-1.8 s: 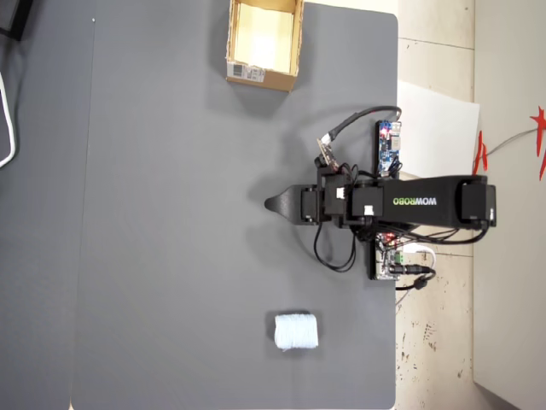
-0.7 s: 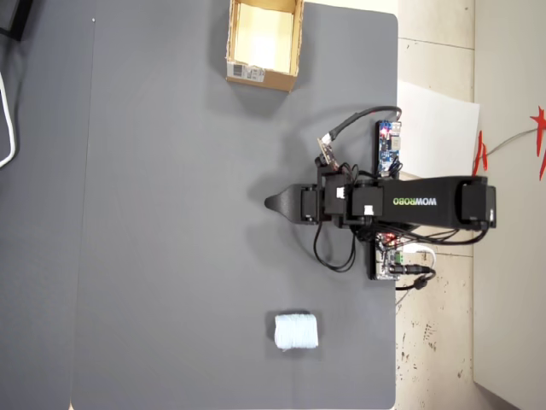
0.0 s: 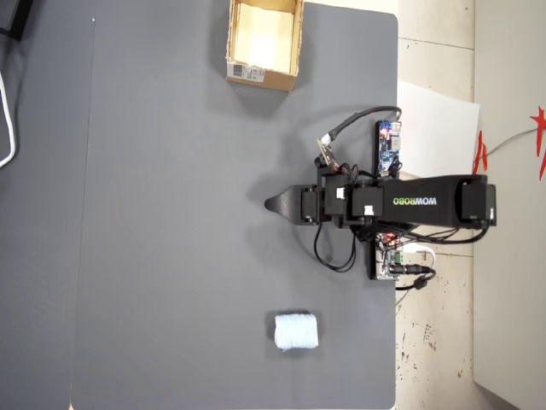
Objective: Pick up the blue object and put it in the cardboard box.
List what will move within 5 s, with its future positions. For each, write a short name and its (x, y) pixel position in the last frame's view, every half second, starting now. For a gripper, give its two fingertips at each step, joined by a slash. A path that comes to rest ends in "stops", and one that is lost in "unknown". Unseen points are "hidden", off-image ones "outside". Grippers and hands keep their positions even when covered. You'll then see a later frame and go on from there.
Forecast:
black robot gripper: (264, 204)/(270, 205) (264, 211)/(270, 211) (269, 236)/(277, 223) (275, 260)/(283, 237) (285, 282)/(291, 252) (292, 304)/(297, 268) (293, 330)/(297, 288) (305, 351)/(305, 303) (308, 354)/(307, 310) (305, 343)/(305, 306) (299, 324)/(303, 292)

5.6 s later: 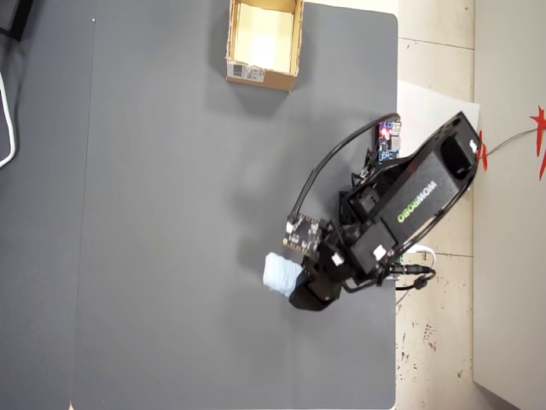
light blue yarn spool: (288, 277) (271, 239) (255, 195) (261, 139) (274, 85) (279, 23) (271, 15) (261, 15) stops
black robot gripper: (292, 302)/(299, 275) (270, 267)/(280, 253) (246, 219)/(258, 215) (247, 156)/(258, 163) (257, 91)/(262, 112) (263, 17)/(263, 49) (262, 3)/(263, 45) (247, 52)/(255, 84) (245, 128)/(254, 141) (256, 183)/(263, 184) (263, 195)/(268, 196)

